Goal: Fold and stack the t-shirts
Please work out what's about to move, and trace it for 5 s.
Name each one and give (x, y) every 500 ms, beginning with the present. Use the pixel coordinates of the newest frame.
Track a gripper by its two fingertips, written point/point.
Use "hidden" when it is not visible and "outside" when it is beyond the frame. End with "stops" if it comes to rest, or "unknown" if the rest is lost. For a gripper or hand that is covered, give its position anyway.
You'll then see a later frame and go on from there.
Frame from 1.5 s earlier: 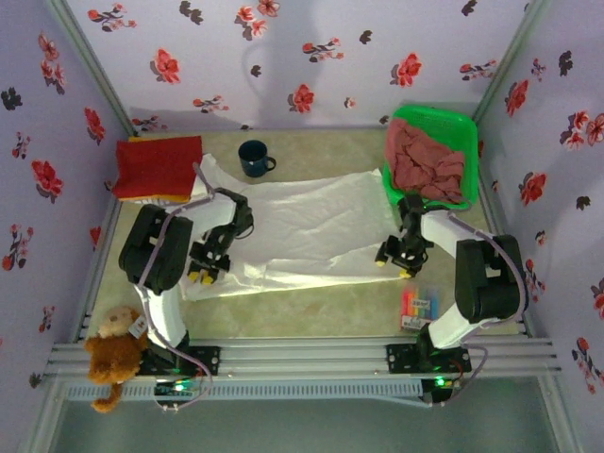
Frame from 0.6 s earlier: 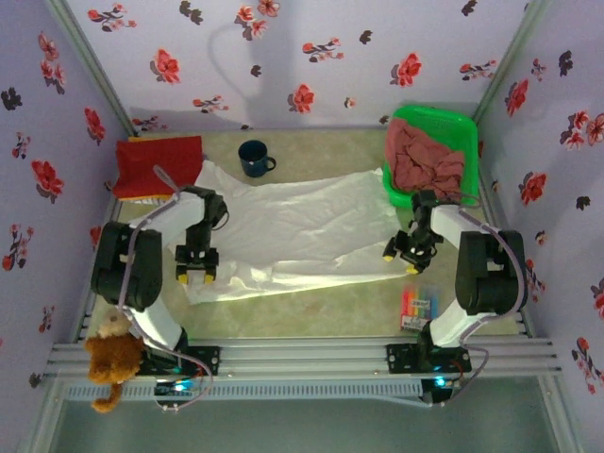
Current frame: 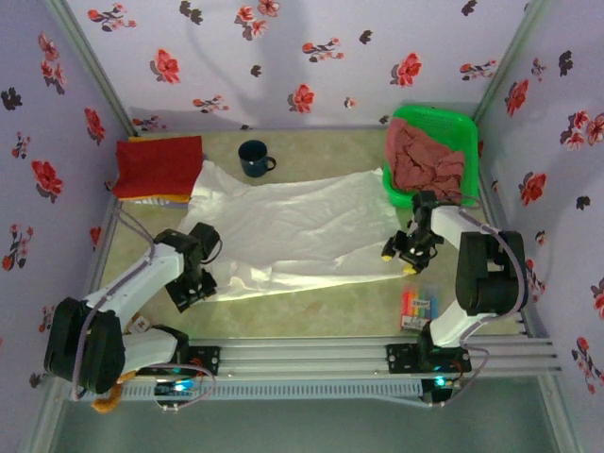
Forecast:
robot's left gripper: (190, 304)/(204, 296) (192, 303)/(200, 299) (183, 305)/(183, 305) (180, 293)/(180, 293) (181, 298)/(181, 297) (176, 288)/(189, 279) (175, 283)/(191, 272) (213, 274)/(227, 267) (219, 290)/(230, 285) (220, 286)/(226, 283) (224, 281)/(224, 281)
robot's right gripper: (386, 258)/(403, 267) (386, 259)/(402, 268) (387, 258)/(404, 268) (391, 258)/(408, 267) (392, 257)/(408, 267) (394, 255)/(411, 265) (393, 240)/(412, 249) (339, 248)/(358, 254) (284, 274)/(300, 280) (271, 277)/(284, 284) (263, 280)/(273, 285)

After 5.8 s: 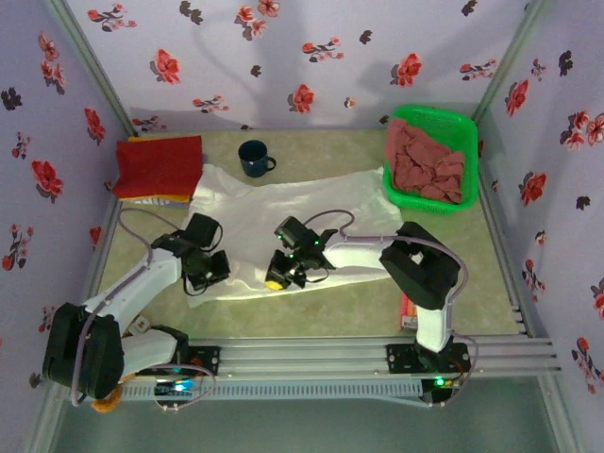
robot's left gripper: (223, 275)/(224, 274) (221, 252)/(222, 251) (216, 237)/(228, 229) (211, 268)/(221, 263) (205, 281)/(218, 273) (195, 270)/(209, 261) (194, 274)/(208, 261) (197, 263)/(211, 253) (232, 244)/(246, 239) (231, 243)/(246, 237) (229, 224)/(245, 218)
robot's right gripper: (266, 282)/(267, 282) (265, 245)/(266, 246) (269, 235)/(282, 244) (324, 254)/(341, 262) (330, 261)/(346, 271) (331, 255)/(349, 266) (359, 259)/(376, 272) (367, 251)/(384, 263) (346, 252)/(363, 263) (355, 259)/(371, 271) (353, 243)/(370, 255)

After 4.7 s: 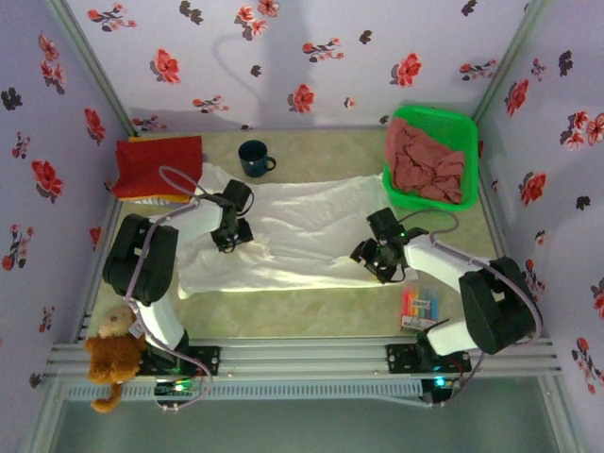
robot's left gripper: (231, 243)/(245, 237) (213, 189)/(229, 183) (209, 180)/(221, 175) (212, 173)/(225, 168) (215, 177)/(227, 172) (227, 172)/(228, 171) (224, 164)/(224, 164) (226, 176)/(227, 176) (226, 185)/(226, 185) (222, 175)/(222, 175) (210, 186)/(211, 186)
robot's right gripper: (356, 258)/(371, 271) (350, 224)/(367, 235) (341, 206)/(359, 215) (337, 201)/(354, 211) (332, 186)/(350, 196) (335, 174)/(352, 184) (339, 167)/(354, 171) (347, 170)/(360, 174) (350, 175)/(359, 177) (355, 175)/(355, 176) (356, 189)/(357, 189)

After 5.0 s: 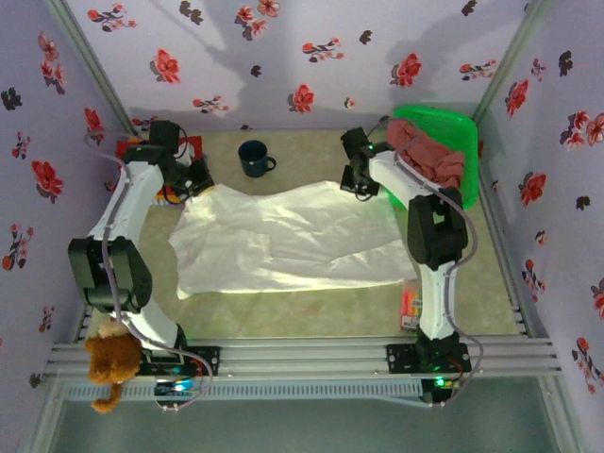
white t-shirt: (289, 240) (293, 254) stops
robot's left gripper: (210, 185)/(211, 185) (208, 229)/(209, 228) (210, 260)/(211, 259) (212, 261)/(212, 260) (216, 259)/(216, 259) (217, 258)/(218, 258) (218, 259)/(218, 258) (219, 262)/(219, 261) (227, 267)/(233, 261) (196, 248)/(210, 235) (198, 259)/(211, 247)
robot's right gripper: (356, 189)/(357, 189) (363, 230)/(369, 232) (366, 224)/(377, 227) (360, 206)/(369, 207) (369, 208)/(374, 207) (382, 217)/(383, 217) (401, 240)/(402, 240) (396, 236)/(408, 236) (335, 229)/(349, 232) (322, 235)/(337, 238) (312, 242)/(326, 247)

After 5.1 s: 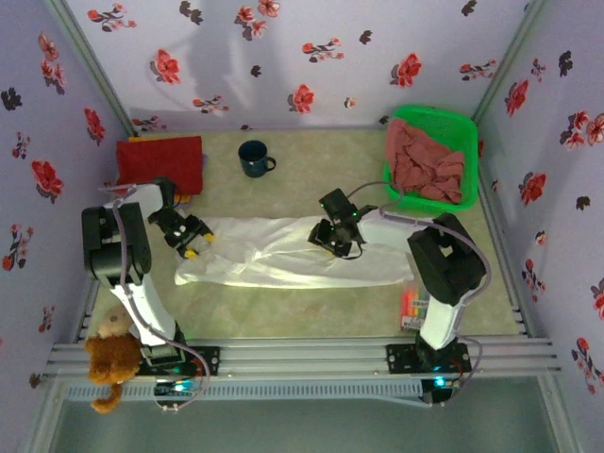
robot's left gripper: (197, 253)/(210, 241) (187, 232)/(201, 221) (178, 227)/(189, 217) (188, 227)/(194, 220) (190, 216)/(192, 214) (190, 200)/(191, 199) (183, 200)/(192, 191) (220, 229)/(233, 224) (232, 258)/(246, 256) (241, 249)/(242, 249) (253, 255)/(265, 252)
robot's right gripper: (312, 241)/(325, 248) (279, 237)/(294, 243) (264, 248)/(279, 253) (269, 256)/(284, 263) (270, 256)/(284, 263) (270, 255)/(284, 262) (272, 255)/(286, 262) (281, 240)/(297, 246) (310, 244)/(326, 250) stops

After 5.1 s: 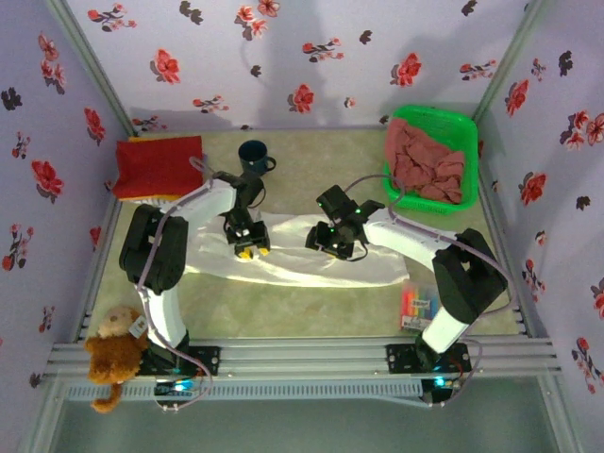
robot's left gripper: (253, 256)/(266, 253) (205, 235)/(218, 228) (196, 237)/(206, 230) (200, 239)/(206, 235) (206, 237)/(207, 237) (201, 234)/(201, 233) (202, 270)/(203, 269) (188, 249)/(200, 241) (183, 228)/(193, 222) (188, 214)/(193, 211) (194, 196)/(194, 196)
robot's right gripper: (310, 245)/(326, 251) (276, 238)/(291, 243) (253, 237)/(267, 243) (248, 243)/(260, 249) (249, 245)/(255, 248) (257, 252)/(257, 252) (263, 252)/(266, 254) (263, 252)/(276, 256) (256, 249)/(268, 252) (252, 251)/(264, 254) (254, 255)/(266, 257)

